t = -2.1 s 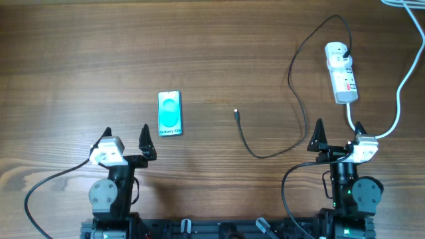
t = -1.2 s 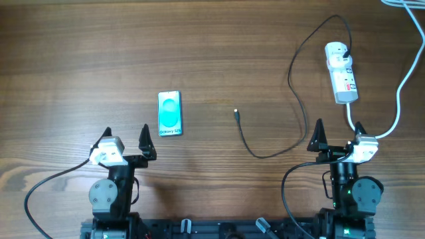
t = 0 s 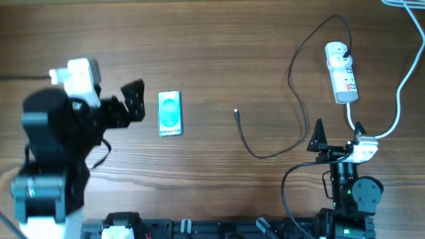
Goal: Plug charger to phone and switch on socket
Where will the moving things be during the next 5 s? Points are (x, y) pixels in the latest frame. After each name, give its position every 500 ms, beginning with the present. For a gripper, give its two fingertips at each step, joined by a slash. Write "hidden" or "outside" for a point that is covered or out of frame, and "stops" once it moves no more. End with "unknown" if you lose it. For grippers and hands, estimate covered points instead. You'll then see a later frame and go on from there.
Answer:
phone with turquoise screen: (170, 114) (170, 114) (169, 113) (166, 113) (172, 118) (176, 110) (208, 112) (216, 110) (218, 104) (217, 95) (214, 95)
robot's left gripper: (101, 87)/(141, 84) (149, 103)/(181, 101) (154, 119)/(183, 117) (159, 116)/(175, 115) (165, 121)/(181, 119) (168, 112)/(186, 109) (202, 118)/(215, 106) (211, 116)/(222, 102) (213, 110)/(224, 95) (208, 102)/(219, 89) (208, 101)/(219, 87)
robot's right gripper: (319, 120)/(356, 122) (319, 120)/(356, 122) (319, 120)/(356, 122) (319, 120)/(356, 122) (319, 120)/(356, 122) (319, 120)/(356, 122) (320, 120)/(355, 122) (309, 120)/(315, 134) (291, 125)/(309, 139) (214, 110)/(242, 109) (211, 97)/(222, 98)

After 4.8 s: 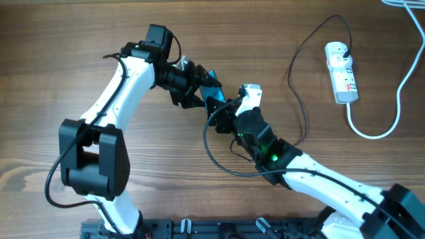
phone with turquoise screen: (214, 95) (214, 95) (217, 96) (219, 94) (218, 98) (215, 87) (211, 83) (161, 85) (162, 85) (163, 86) (163, 78)
robot's left gripper: (207, 101)/(219, 87) (208, 101)/(219, 87) (208, 99)/(218, 86) (168, 89)/(187, 67) (193, 103)/(210, 85) (205, 84)/(205, 83) (203, 79)/(203, 78) (158, 82)/(158, 82) (162, 83)/(162, 83) (161, 84)/(161, 83) (161, 73)/(161, 73)
robot's right gripper: (209, 98)/(227, 100) (210, 98)/(216, 99) (215, 102)/(215, 102) (235, 90)/(236, 91) (215, 95)/(215, 96) (216, 89)/(216, 90) (212, 88)/(211, 95) (230, 105)/(255, 114) (235, 119)/(250, 116) (234, 117)/(242, 115) (233, 129)/(234, 129)

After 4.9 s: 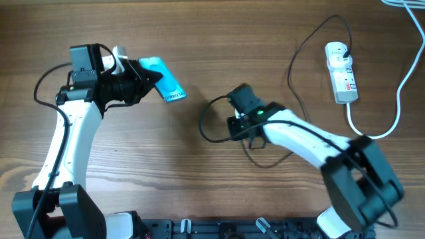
phone with turquoise screen: (162, 80) (167, 64) (169, 56) (170, 51) (178, 45) (182, 39) (180, 37) (180, 37) (182, 37) (183, 37) (185, 40)
black charger cable plug: hidden hidden hidden hidden (209, 104) (197, 90) (194, 85) (195, 81) (195, 79) (196, 79) (199, 81)
robot's left gripper: (160, 78)/(160, 78) (167, 53)/(168, 53) (167, 53)/(168, 53) (167, 52)/(168, 52) (186, 43)/(186, 43) (184, 37)/(184, 37) (179, 33)/(179, 33) (179, 33)/(179, 33) (179, 35)/(179, 35) (182, 35)/(182, 35) (186, 42)/(186, 42)
robot's right gripper: (238, 127)/(238, 127) (253, 107)/(256, 106) (245, 116)/(257, 116) (235, 130)/(235, 130) (203, 110)/(203, 110) (199, 95)/(199, 95) (194, 86)/(194, 86) (197, 86)/(197, 86) (197, 85)/(197, 85) (197, 84)/(197, 84) (202, 85)/(202, 85)

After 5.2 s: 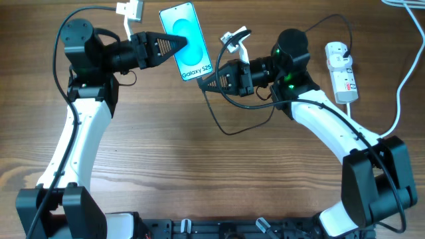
phone with turquoise screen: (186, 41) (177, 39) (179, 40) (187, 44) (191, 46) (194, 50) (198, 57) (168, 53) (204, 80) (218, 94) (224, 106)
black charger cable plug: (201, 82) (193, 80) (195, 81) (199, 85) (201, 88) (203, 91) (208, 97) (187, 91) (217, 114) (226, 124) (229, 135)
robot's left gripper: (186, 42)/(186, 42) (174, 39)/(174, 39) (179, 41)/(179, 41) (188, 45)/(188, 45) (192, 46)/(192, 46) (193, 48)/(193, 48) (194, 52)/(194, 52) (159, 47)/(159, 47) (202, 78)/(202, 78) (217, 95)/(217, 95) (224, 106)/(225, 106)
robot's right gripper: (202, 86)/(202, 85) (204, 88)/(203, 86) (192, 90)/(192, 90) (194, 94)/(194, 94) (195, 96)/(195, 96) (196, 96)/(196, 96) (197, 99)/(197, 99) (198, 86)/(198, 86) (264, 45)/(275, 47) (304, 65)/(322, 68) (308, 78)/(328, 82)

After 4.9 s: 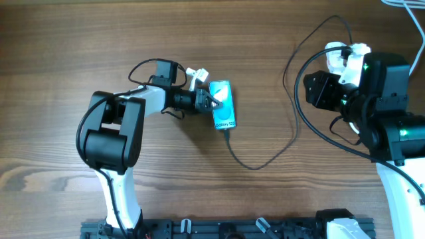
phone with turquoise screen: (222, 105) (232, 112) (234, 110) (237, 108) stops
black charger cable plug: (227, 134) (237, 139) (239, 138) stops
robot's left gripper: (222, 106)/(222, 106) (229, 114)/(232, 113) (225, 112)/(229, 110) (197, 100)/(200, 99) (120, 117)/(123, 117) (81, 174)/(128, 171) (85, 190)/(130, 186) (85, 190)/(130, 186) (84, 189)/(130, 185) outside/(106, 238) (66, 147)/(115, 146)
robot's right gripper: (305, 78)/(324, 82) (300, 82)/(323, 88) (303, 83)/(328, 91) (316, 80)/(326, 88) (362, 73)/(362, 73) (360, 68)/(361, 69) (356, 65)/(356, 65) (350, 68)/(351, 68) (338, 76)/(338, 76) (336, 49)/(336, 49) (339, 62)/(340, 62)

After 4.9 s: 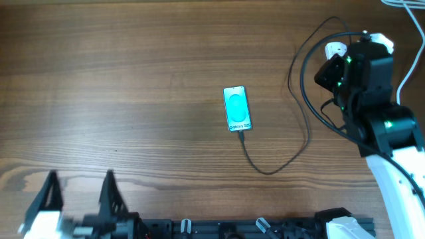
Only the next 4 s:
robot's left gripper: (53, 174)/(107, 172) (99, 125)/(139, 125) (121, 168)/(154, 165) (121, 168)/(154, 165) (121, 168)/(154, 165) (121, 168)/(154, 165) (121, 168)/(154, 165) (119, 130)/(154, 133) (114, 127)/(150, 127)
robot's right gripper: (335, 60)/(336, 61) (355, 73)/(356, 74) (338, 85)/(378, 102) (338, 1)/(386, 6) (362, 74)/(410, 78) (352, 114)/(381, 129) (341, 118)/(377, 130) stops

